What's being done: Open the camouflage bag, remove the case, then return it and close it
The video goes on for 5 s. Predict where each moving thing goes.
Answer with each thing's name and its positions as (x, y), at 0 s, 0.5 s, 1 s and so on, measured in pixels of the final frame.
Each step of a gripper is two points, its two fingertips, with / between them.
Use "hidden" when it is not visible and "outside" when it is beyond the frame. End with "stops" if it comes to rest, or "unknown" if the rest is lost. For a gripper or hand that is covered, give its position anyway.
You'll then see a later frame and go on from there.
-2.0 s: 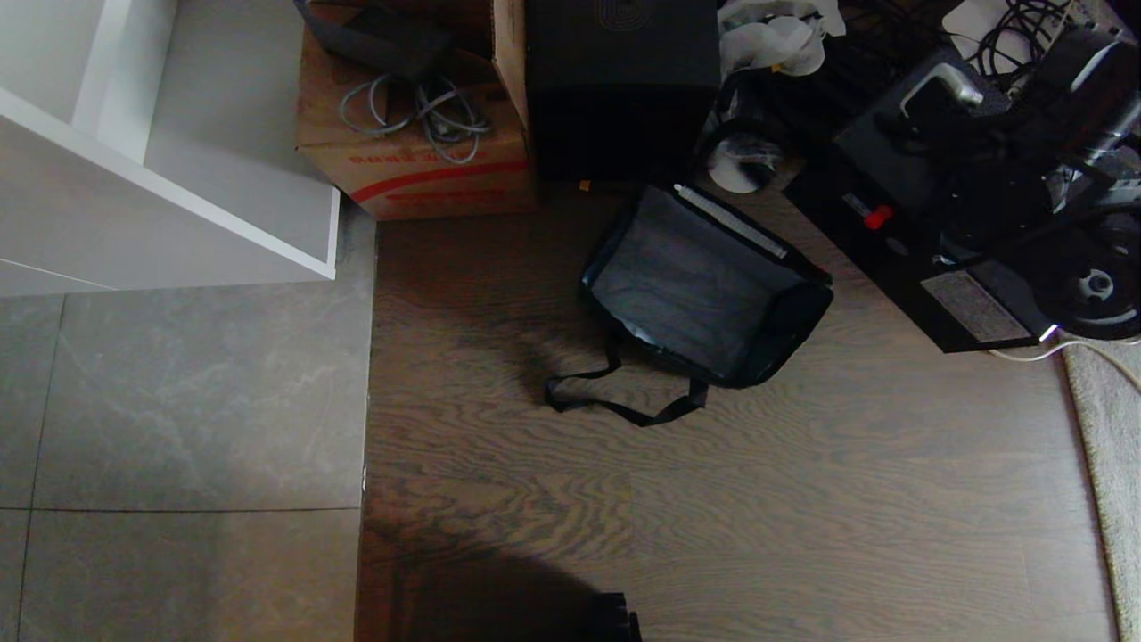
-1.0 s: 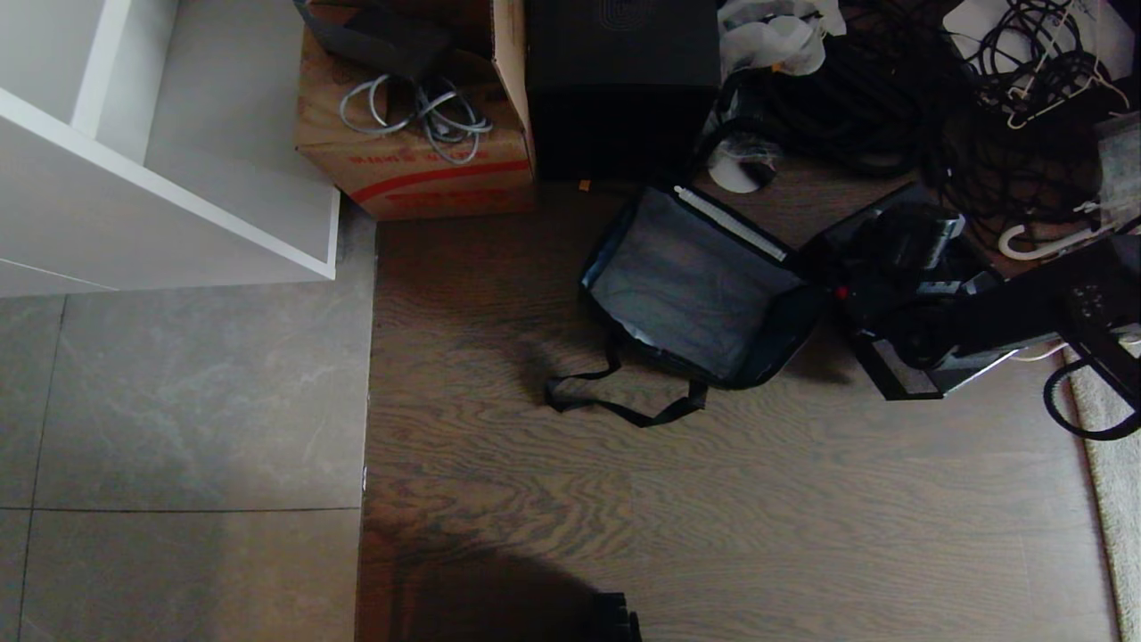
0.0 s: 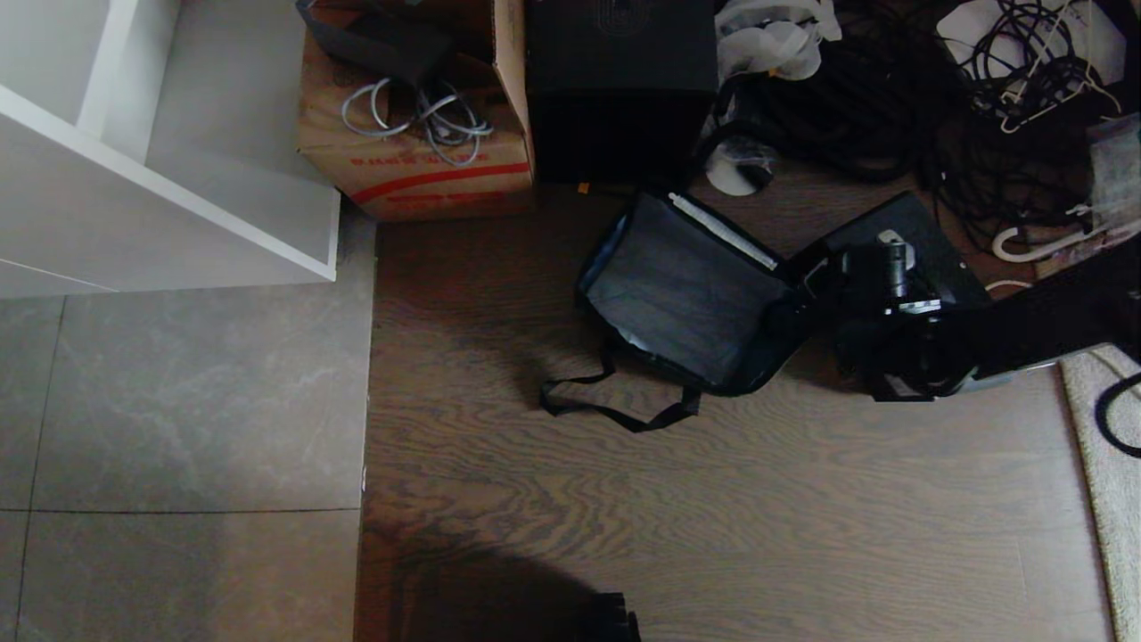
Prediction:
right gripper: (897, 271)/(882, 325) (906, 259)/(938, 328) outside outside outside outside outside outside outside outside outside

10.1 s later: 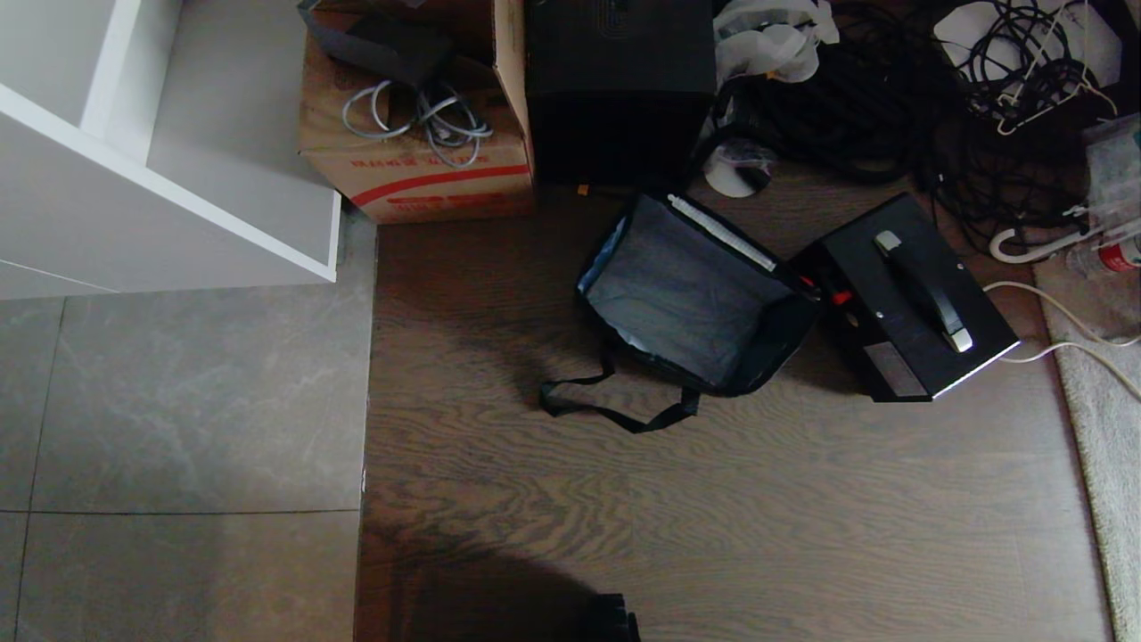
right gripper: outside (1102, 486)/(1105, 497) (893, 307)/(890, 319) (822, 281)/(821, 294) (835, 294)/(835, 307) (874, 295)/(877, 314) (895, 276)/(895, 310) (908, 275)/(894, 313) (918, 274)/(900, 305) (928, 276)/(913, 294) (938, 267)/(924, 285)

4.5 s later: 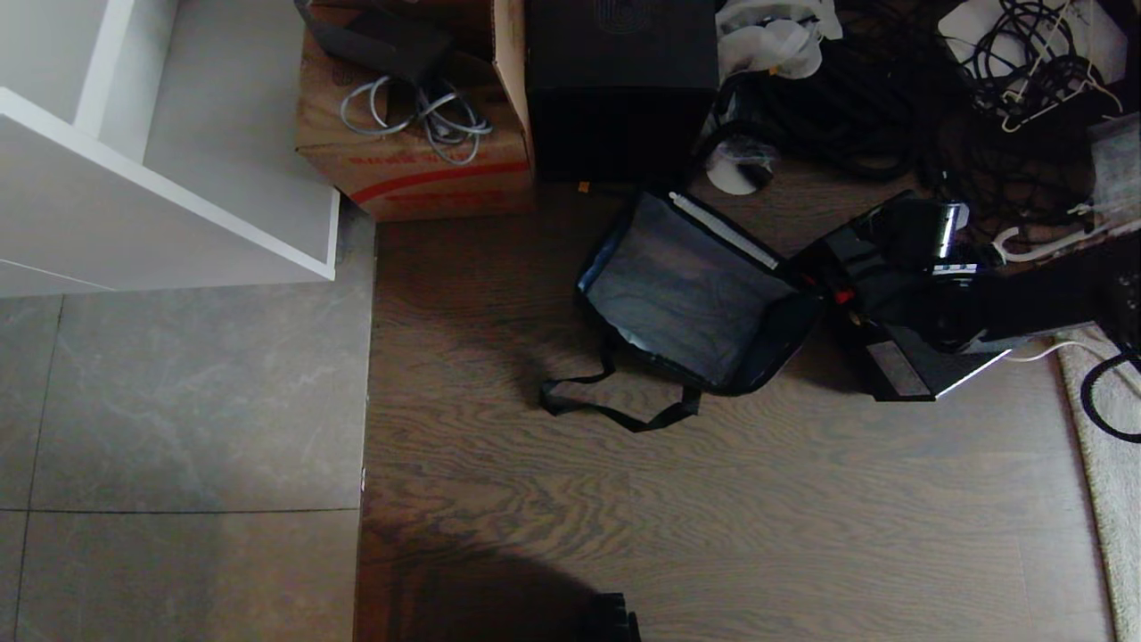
black case with handle and red knob: (904, 300) (908, 296) (911, 292) (915, 289) (917, 287) (917, 286) (911, 292) (906, 296) (906, 301) (922, 308) (959, 269)
right gripper: (927, 276)/(913, 294) (937, 268)/(923, 286) (948, 259)/(933, 277) (958, 251)/(944, 269) (965, 246)/(950, 264) (967, 246)/(953, 263) (952, 259)/(937, 277) (936, 269)/(921, 287) (929, 280)/(915, 298) (952, 280)/(937, 298) (996, 238)/(980, 258)

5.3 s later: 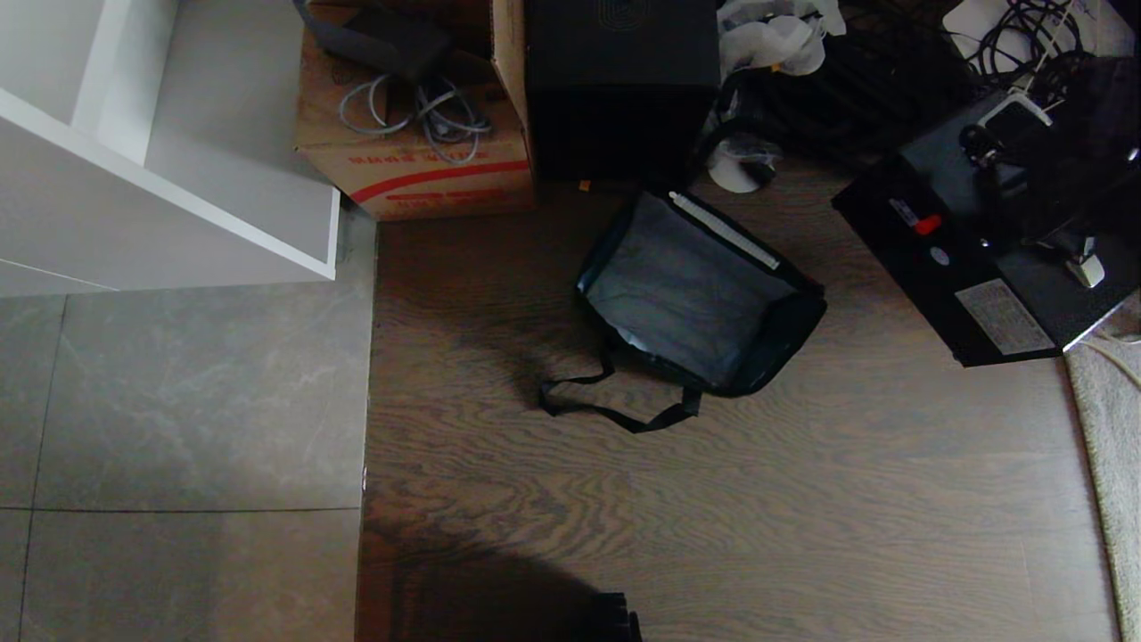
black case with handle and red knob: (991, 228) (910, 187) (816, 189) (770, 224) (732, 253) (728, 264) (728, 274) (718, 281) (717, 272) (725, 265) (734, 259)
right gripper: (1032, 196)/(1014, 218) (971, 151)/(953, 174) (874, 143)/(856, 168) (814, 170)/(797, 195) (767, 197)/(751, 222) (760, 214)/(745, 238) (755, 231)/(741, 254) (745, 242)/(731, 265) (744, 231)/(729, 255) (749, 224)/(734, 246) (754, 216)/(738, 238)

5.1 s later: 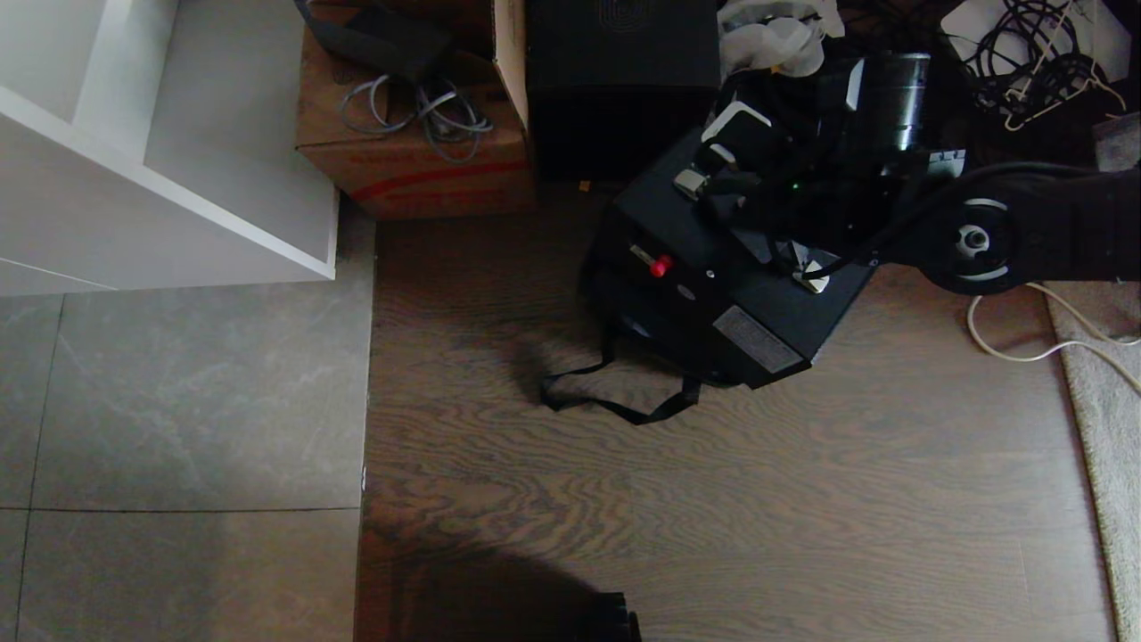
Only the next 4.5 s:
black case with handle and red knob: (736, 257) (731, 256) (725, 263) (721, 267) (710, 277) (700, 292) (690, 307) (677, 319) stops
camouflage bag with strap: (701, 285) (701, 286) (701, 287) (699, 290) (698, 292) (695, 300) (692, 307) (683, 316) stops
right gripper: (756, 214)/(740, 235) (754, 213)/(738, 234) (745, 223)/(729, 245) (742, 229)/(726, 250) (731, 236)/(715, 257) (718, 257)/(703, 276) (704, 280)/(690, 298) (690, 296)/(676, 314) (676, 305)/(676, 340) (702, 304)/(730, 380)

